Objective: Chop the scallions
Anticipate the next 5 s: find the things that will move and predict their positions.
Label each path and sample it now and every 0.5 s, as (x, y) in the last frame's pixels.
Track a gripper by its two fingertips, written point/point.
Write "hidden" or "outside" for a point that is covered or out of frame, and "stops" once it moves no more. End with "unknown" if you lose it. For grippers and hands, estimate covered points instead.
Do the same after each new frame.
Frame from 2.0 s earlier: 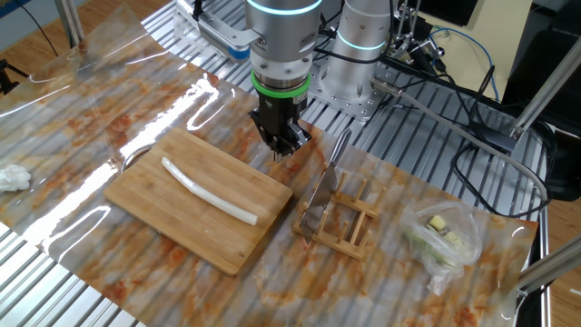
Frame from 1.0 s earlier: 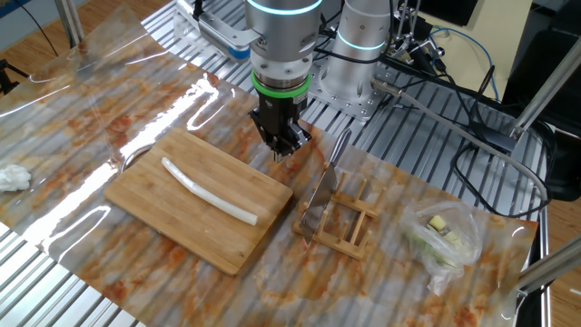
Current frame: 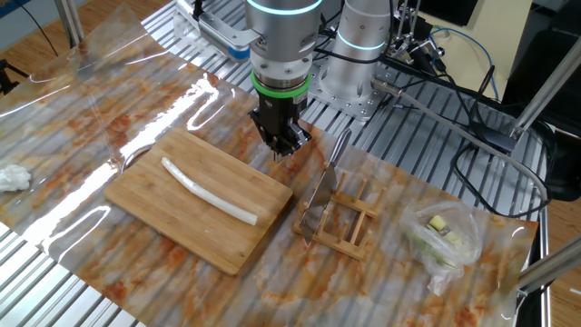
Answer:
gripper: (279, 157)/(279, 157) (277, 158)/(277, 158) (276, 158)/(276, 158) (276, 158)/(276, 158) (281, 158)/(281, 158) (295, 162)/(295, 162) (310, 167)/(304, 162) (319, 172)/(311, 167) (322, 177)/(315, 172) (328, 183)/(318, 176) (327, 185)/(317, 178)

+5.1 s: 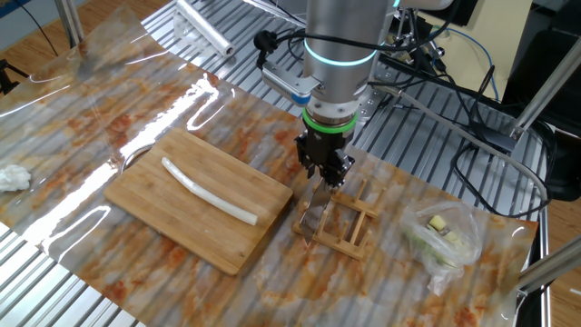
gripper: (327, 184)/(317, 177) (327, 184)/(317, 177) (327, 184)/(317, 177) (327, 184)/(317, 177) (326, 184)/(318, 178) (325, 184)/(318, 178) (328, 187)/(315, 175) (329, 186)/(315, 175) (328, 190)/(318, 182) (327, 192)/(320, 187) (327, 197)/(320, 191)

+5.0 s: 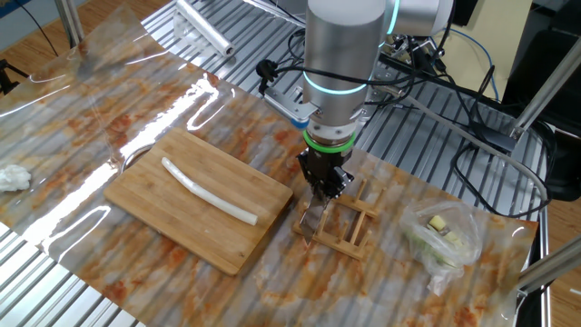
steel cleaver: (322, 193) (322, 193) (322, 193) (324, 193) (325, 193) (325, 192) (325, 191) (325, 189) (324, 185) (323, 179) (317, 175)
gripper: (327, 197)/(320, 191) (328, 199)/(320, 194) (328, 200)/(321, 195) (328, 203)/(321, 198) (331, 202)/(324, 198) (328, 200)/(326, 199) (327, 199)/(326, 199) (327, 197)/(326, 196) (326, 191)/(325, 190) (323, 186)/(322, 186) (319, 180)/(318, 180)

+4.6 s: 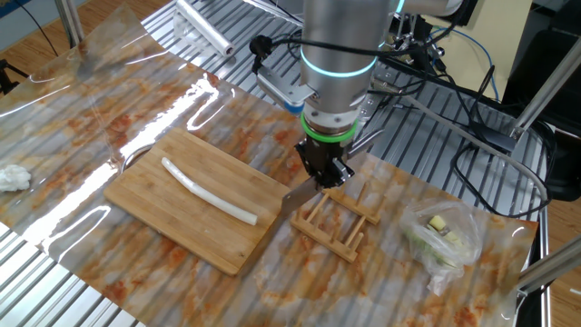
steel cleaver: (323, 178) (316, 174) (305, 172) (280, 176) (258, 185) (251, 190) (249, 197) (248, 198) stops
gripper: (322, 186)/(322, 186) (318, 180)/(318, 179) (308, 177)/(308, 177) (282, 183)/(282, 183) (259, 192)/(258, 192) (251, 197)/(250, 197) (250, 206)/(249, 205) (249, 207)/(249, 207) (247, 206)/(247, 206) (247, 206)/(246, 206) (252, 215)/(251, 215)

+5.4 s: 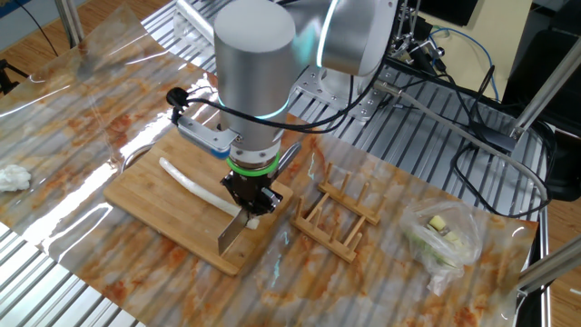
steel cleaver: (251, 204) (252, 201) (254, 195) (254, 189) (251, 185) (247, 184) (243, 195) (244, 199) (243, 198) (242, 191) (241, 182)
gripper: (252, 214)/(252, 214) (253, 211)/(252, 211) (253, 204)/(252, 203) (255, 198)/(254, 198) (251, 195)/(250, 195) (248, 195)/(248, 194) (244, 202)/(244, 202) (245, 209)/(245, 209) (245, 208)/(245, 208) (245, 199)/(245, 198) (243, 192)/(243, 191)

